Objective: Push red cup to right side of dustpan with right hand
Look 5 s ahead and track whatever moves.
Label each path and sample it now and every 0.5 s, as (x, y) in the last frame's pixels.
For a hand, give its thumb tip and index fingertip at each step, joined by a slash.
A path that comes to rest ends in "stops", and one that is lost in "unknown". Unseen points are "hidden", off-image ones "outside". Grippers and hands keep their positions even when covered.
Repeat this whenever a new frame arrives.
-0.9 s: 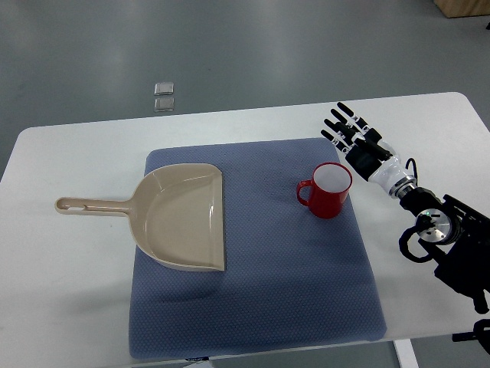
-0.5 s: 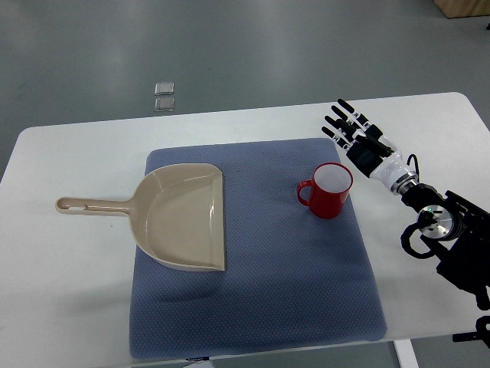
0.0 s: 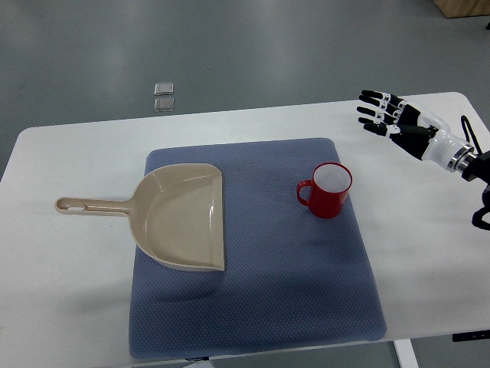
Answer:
red cup: (328, 190) (328, 190) (328, 190) (328, 190) (326, 190) (321, 191) (316, 192) (298, 195) (276, 201) (257, 206) (255, 207)
right robot hand: (364, 127)/(362, 93) (362, 183)/(349, 141) (349, 192)/(337, 149) (336, 199)/(326, 156) (323, 201)/(317, 159) (312, 202)/(308, 160) (301, 203)/(300, 161) (281, 204)/(282, 162) (258, 210)/(259, 167) (240, 217)/(240, 173) (237, 218)/(238, 173)

